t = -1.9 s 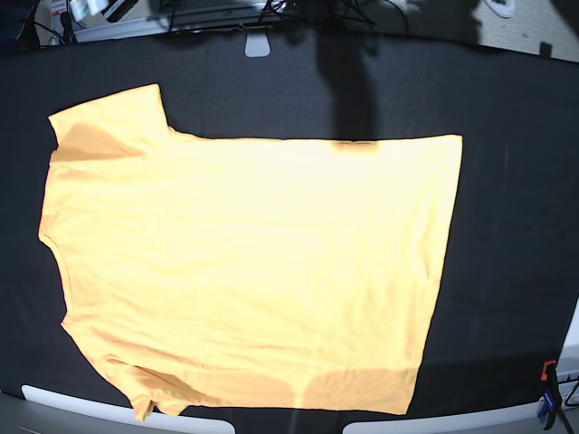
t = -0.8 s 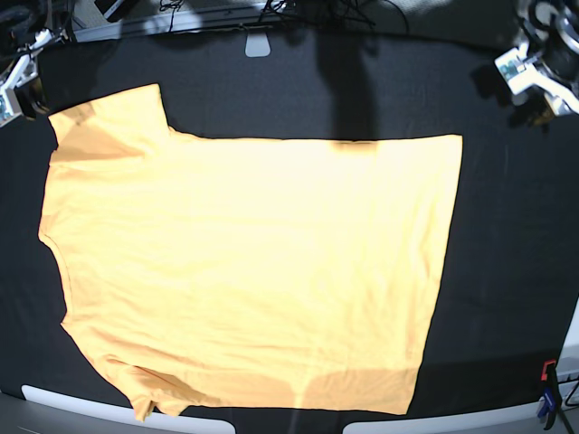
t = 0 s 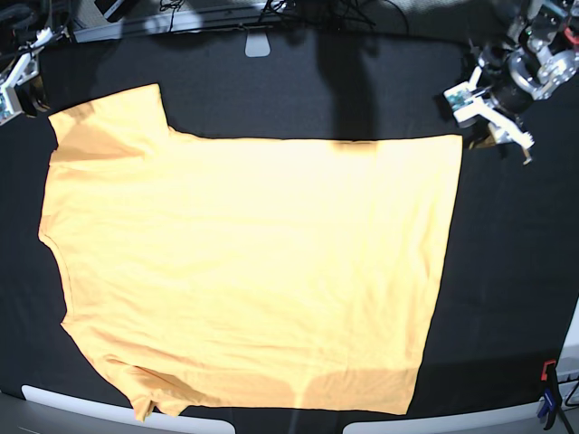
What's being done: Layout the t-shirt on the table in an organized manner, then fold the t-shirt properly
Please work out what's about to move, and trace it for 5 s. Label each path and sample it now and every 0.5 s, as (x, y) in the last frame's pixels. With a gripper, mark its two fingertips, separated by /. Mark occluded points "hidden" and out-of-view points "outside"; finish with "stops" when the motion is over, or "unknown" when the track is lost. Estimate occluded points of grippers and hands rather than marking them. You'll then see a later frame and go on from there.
robot's left gripper: (476, 146)/(467, 127) (458, 158)/(449, 140) (455, 166)/(445, 149) (443, 155)/(437, 138) (440, 144)/(439, 143) (451, 143)/(451, 142) stops
robot's right gripper: (49, 105)/(40, 111) (48, 104)/(40, 110) (49, 104)/(40, 110) (48, 104)/(40, 110) (49, 100)/(41, 106) (42, 94)/(32, 111) (43, 75)/(37, 90) (64, 98)/(57, 115) (69, 102)/(63, 119) (61, 113)/(56, 130) (73, 120)/(67, 137)

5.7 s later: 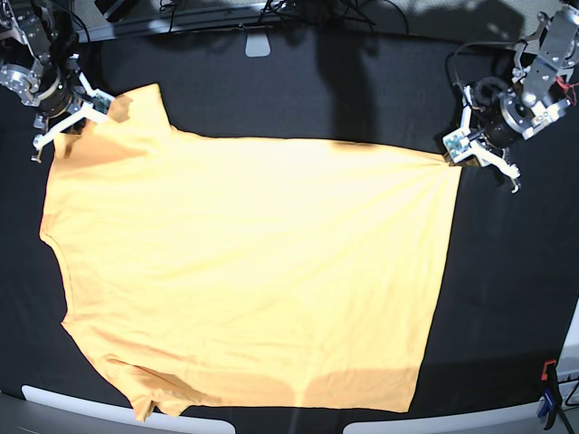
yellow t-shirt: (245, 257) (255, 233) (259, 228) (263, 258) (269, 267) (270, 270) stops
robot's left gripper: (452, 142)/(452, 141) (463, 86)/(462, 85) (491, 109)/(491, 108) (496, 155)/(495, 155) (502, 178)/(501, 177) (507, 202)/(507, 202) (495, 201)/(495, 201) (472, 220)/(472, 220) (483, 228)/(483, 227) (503, 252)/(489, 237) (482, 167)/(472, 149)
robot's right gripper: (71, 131)/(70, 132) (65, 95)/(65, 96) (38, 130)/(38, 131) (46, 175)/(46, 176) (77, 251)/(76, 252) (107, 275)/(106, 276) (90, 282)/(89, 283) (79, 270)/(78, 270) (83, 268)/(83, 269) (62, 281)/(50, 291) (61, 230)/(49, 242)

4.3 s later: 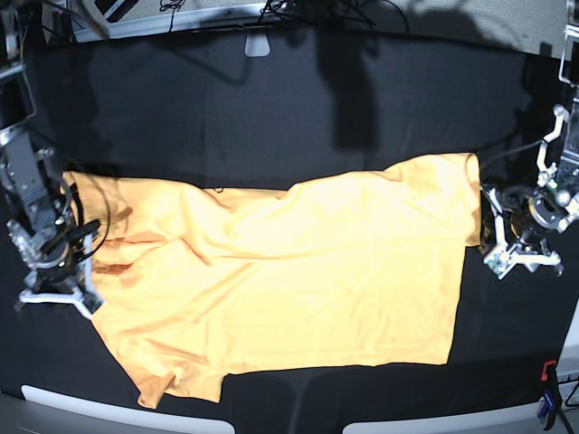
yellow t-shirt: (269, 272) (269, 272) (269, 272) (269, 272) (269, 273) (270, 273) (270, 273) (257, 250) (244, 228) (241, 223) (240, 222)
robot's left gripper: (502, 260)/(488, 246) (490, 204)/(478, 187) (467, 156)/(457, 138) (467, 172)/(457, 155) (457, 154)/(456, 153) (457, 154)/(456, 153) (457, 154)/(456, 153) (478, 168)/(478, 167) (496, 98)/(496, 98) (474, 123)/(465, 103) (439, 132)/(429, 109)
robot's right gripper: (73, 286)/(61, 297) (64, 251)/(53, 264) (67, 220)/(56, 232) (72, 220)/(60, 232) (86, 209)/(75, 223) (86, 166)/(71, 189) (97, 176)/(86, 192) (63, 198)/(62, 199) (30, 136)/(30, 137) (28, 125)/(27, 126) (26, 129)/(26, 130)

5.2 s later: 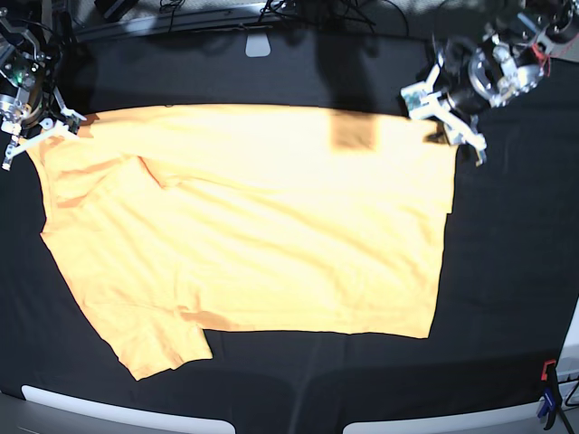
yellow t-shirt: (240, 222) (241, 218) (247, 190) (251, 172) stops
robot's left gripper: (434, 138)/(425, 116) (448, 123)/(448, 121) (456, 68)/(455, 66) (454, 51)/(454, 49) (484, 61)/(480, 34) (513, 193)/(490, 170) (490, 257)/(467, 251) (464, 259)/(445, 260) (450, 256)/(433, 256) (436, 255)/(435, 255) (434, 258)/(434, 258)
robot's right gripper: (25, 129)/(25, 130) (23, 131)/(22, 132) (27, 120)/(27, 121) (19, 103)/(19, 104) outside (7, 175)/outside (54, 220)/(38, 227) (76, 224)/(60, 230) (76, 225)/(60, 230) (70, 274)/(54, 277) (107, 317)/(92, 316)

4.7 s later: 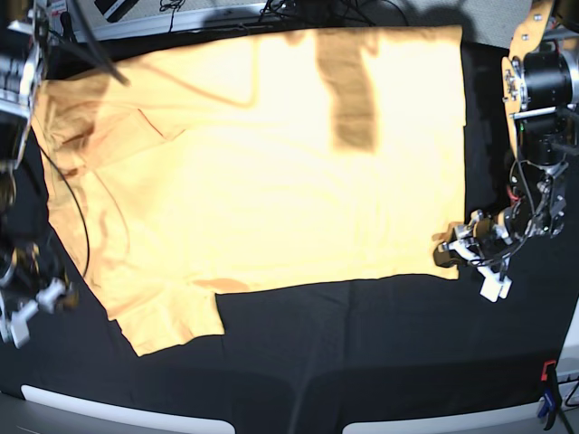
yellow t-shirt: (250, 170) (250, 170) (250, 170) (250, 170) (250, 171) (251, 174) (251, 164) (255, 146) (246, 137) stops
robot's left gripper: (435, 258)/(435, 258) (434, 258)/(434, 258) (434, 257)/(434, 257) (434, 258)/(433, 258) (432, 265)/(432, 265) (436, 283)/(436, 283) (457, 268)/(457, 268) (473, 220)/(473, 220) (466, 167)/(466, 167) (476, 155)/(466, 152) (485, 188)/(460, 182)
robot's right gripper: (78, 299)/(64, 298) (108, 313)/(92, 312) (72, 260)/(57, 260) (69, 231)/(55, 231) (79, 234)/(78, 234) (84, 241)/(83, 241) (31, 249)/(31, 249) (5, 207)/(4, 207) (27, 154)/(26, 154) (33, 167)/(20, 167) (80, 263)/(60, 265)

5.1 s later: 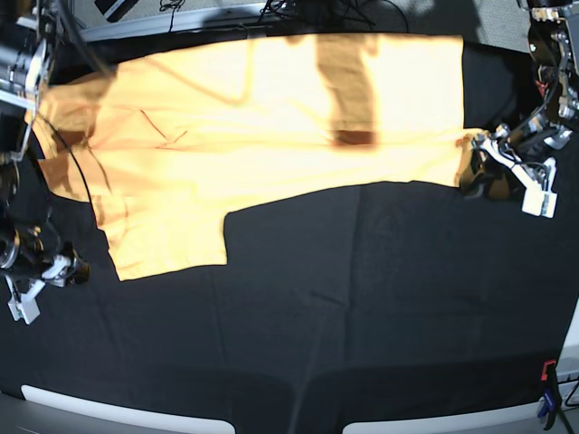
yellow t-shirt: (244, 134) (244, 134) (244, 134) (244, 134) (244, 134) (244, 134) (244, 134) (245, 134) (249, 125) (252, 119) (252, 118)
robot's left gripper: (487, 197)/(462, 192) (471, 210)/(446, 206) (473, 207)/(448, 202) stops
robot's right gripper: (86, 275)/(67, 275) (124, 269)/(104, 268) (125, 252)/(111, 251) (122, 266)/(121, 266) (135, 245)/(115, 253) (129, 254)/(110, 255) (136, 251)/(134, 251) (136, 263)/(135, 264) (171, 193)/(171, 193) (183, 111)/(182, 112) (197, 81)/(190, 90)

